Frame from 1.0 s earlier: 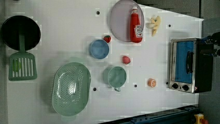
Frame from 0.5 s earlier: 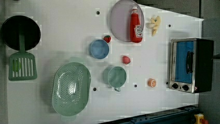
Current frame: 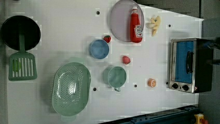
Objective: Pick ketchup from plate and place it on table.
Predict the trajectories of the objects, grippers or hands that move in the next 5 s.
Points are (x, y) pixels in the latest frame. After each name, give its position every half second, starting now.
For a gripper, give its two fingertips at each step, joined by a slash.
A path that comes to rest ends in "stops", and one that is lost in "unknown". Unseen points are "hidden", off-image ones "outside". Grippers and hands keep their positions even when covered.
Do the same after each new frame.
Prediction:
red ketchup bottle: (136, 27) (136, 27) (136, 27) (136, 27) (136, 26) (138, 23) (140, 20) (156, 17) (178, 23) (180, 44) (162, 57)
black robot gripper: (203, 45)/(207, 62) (163, 41)/(175, 49) (150, 32)/(161, 36) (140, 29)/(150, 32) (130, 33)/(140, 35) (131, 31)/(141, 33) (133, 28)/(141, 30) (147, 24)/(157, 27) (167, 29)/(177, 32) (170, 50)/(180, 52) (154, 61)/(164, 65)

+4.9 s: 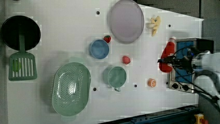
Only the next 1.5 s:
red ketchup bottle: (167, 57) (146, 60) stops
black robot gripper: (158, 61)/(167, 64) (144, 62)/(153, 68) (154, 59)/(164, 66) (189, 58)/(201, 63)

